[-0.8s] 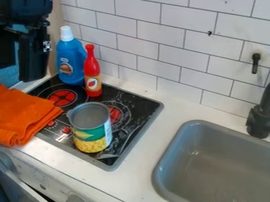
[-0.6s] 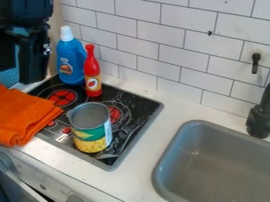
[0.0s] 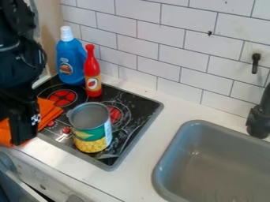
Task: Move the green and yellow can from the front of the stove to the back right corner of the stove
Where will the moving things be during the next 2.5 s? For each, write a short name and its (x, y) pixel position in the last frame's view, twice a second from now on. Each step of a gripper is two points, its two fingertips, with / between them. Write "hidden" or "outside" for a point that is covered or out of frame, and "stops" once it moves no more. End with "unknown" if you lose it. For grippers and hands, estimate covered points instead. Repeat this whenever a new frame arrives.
green and yellow can: (91, 127) (91, 127) (91, 127) (96, 124) (126, 107) (138, 100)
black robot gripper: (0, 126)/(19, 145) (28, 138)/(51, 157) (44, 148)/(68, 167) (62, 141)/(86, 156) (97, 123)/(122, 134) (108, 116)/(134, 126)

